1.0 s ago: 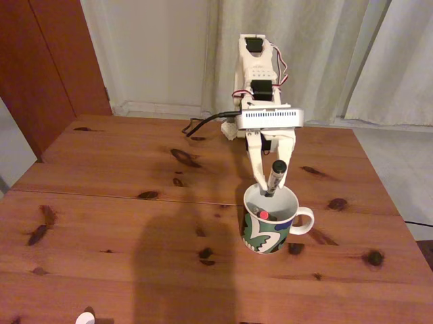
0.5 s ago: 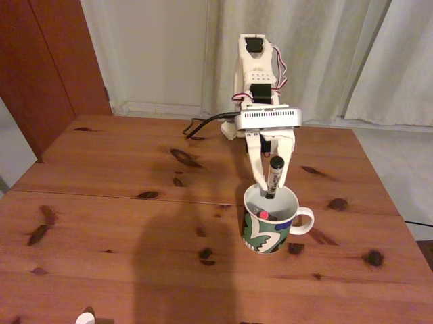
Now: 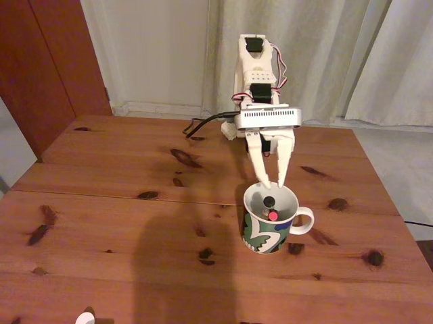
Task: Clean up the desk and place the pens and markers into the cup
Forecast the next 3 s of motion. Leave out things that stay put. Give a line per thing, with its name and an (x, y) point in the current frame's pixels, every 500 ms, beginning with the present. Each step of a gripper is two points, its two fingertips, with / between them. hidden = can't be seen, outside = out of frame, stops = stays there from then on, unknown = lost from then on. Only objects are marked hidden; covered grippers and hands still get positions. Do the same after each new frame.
gripper: (279, 187)/(274, 188) (263, 155)/(262, 155) (247, 158)/(247, 158) (243, 162)/(243, 162) stops

